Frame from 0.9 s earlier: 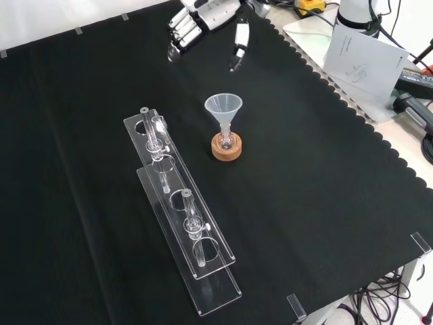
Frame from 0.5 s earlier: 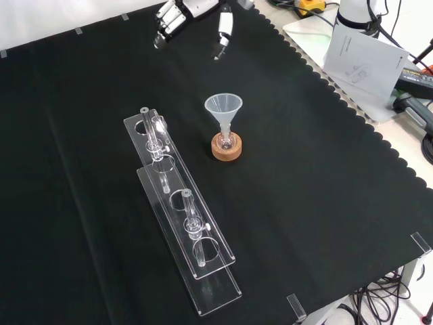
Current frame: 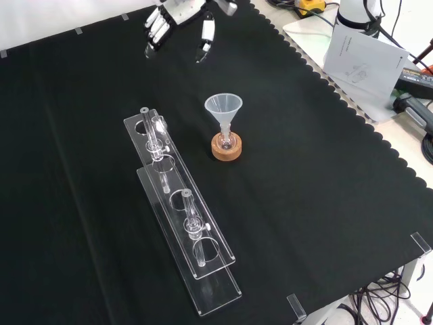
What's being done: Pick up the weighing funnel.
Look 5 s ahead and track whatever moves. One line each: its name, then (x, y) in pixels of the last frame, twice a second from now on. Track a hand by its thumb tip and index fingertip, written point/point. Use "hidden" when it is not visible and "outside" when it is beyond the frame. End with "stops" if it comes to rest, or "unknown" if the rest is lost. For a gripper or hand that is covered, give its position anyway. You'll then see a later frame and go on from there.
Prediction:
white five-fingered robot hand: (198, 62)/(148, 56) (193, 82)/(146, 83) (186, 97)/(142, 101) (182, 108)/(140, 113) (182, 115)/(141, 120) (181, 120)/(142, 124) (179, 123)/(142, 127) (177, 125)/(142, 129) (176, 127)/(146, 129) (174, 127)/(152, 127) (174, 125)/(154, 123)

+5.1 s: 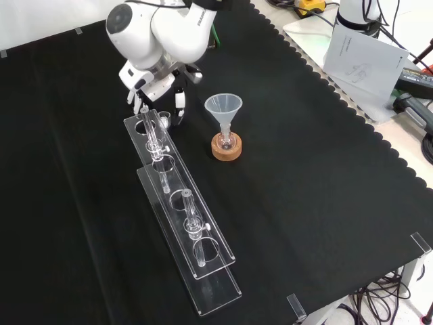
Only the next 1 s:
small glass weighing funnel: (164, 123) (159, 110) (156, 94)
white five-fingered robot hand: (174, 124)/(154, 122) (170, 112)/(148, 109) (168, 97)/(144, 93)

